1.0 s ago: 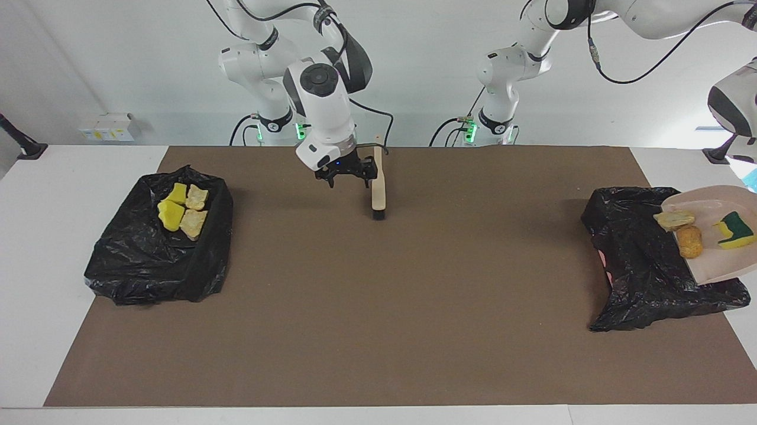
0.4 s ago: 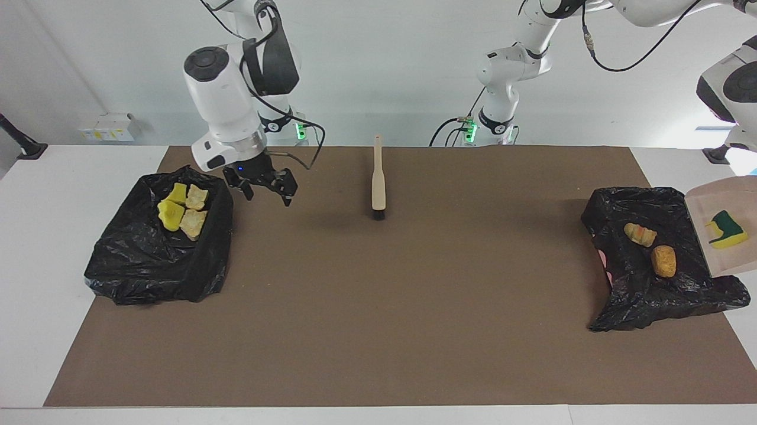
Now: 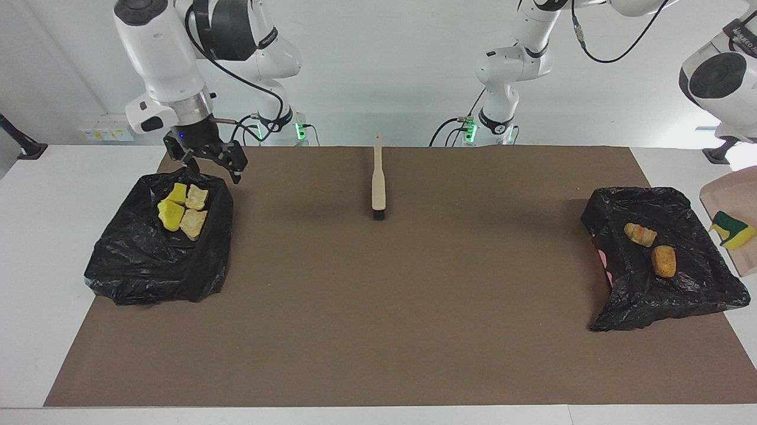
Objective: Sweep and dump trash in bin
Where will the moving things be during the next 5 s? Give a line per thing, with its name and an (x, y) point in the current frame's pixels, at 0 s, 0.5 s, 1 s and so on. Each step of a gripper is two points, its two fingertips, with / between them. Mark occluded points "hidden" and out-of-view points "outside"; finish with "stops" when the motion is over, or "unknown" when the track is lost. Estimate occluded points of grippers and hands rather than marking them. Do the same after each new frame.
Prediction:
beige dustpan: (745, 216) (740, 214) (709, 215) (630, 215) (536, 215) (470, 222) (411, 236) (376, 249) (369, 256) stops
yellow and green sponge: (732, 230) (683, 263) stops
robot's left gripper: outside outside outside (696, 177)/(704, 188) (588, 175)/(596, 184) (505, 169)/(515, 175) (428, 187)/(439, 191) (386, 202)/(396, 205) (370, 212)/(382, 214) (391, 227)/(424, 230) (463, 251)/(498, 256)
robot's right gripper: (198, 174)/(236, 181) (161, 126)/(202, 133) stops

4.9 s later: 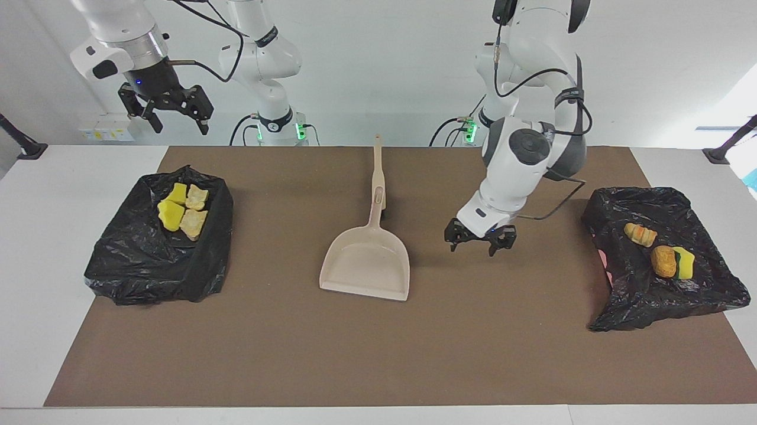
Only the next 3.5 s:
robot's left gripper: (454, 249)/(489, 253) (508, 253)/(545, 260) (558, 230)/(596, 235) (579, 207)/(617, 211) (589, 181)/(627, 183) (588, 168)/(626, 169) (586, 161)/(626, 165) (586, 161)/(626, 165)

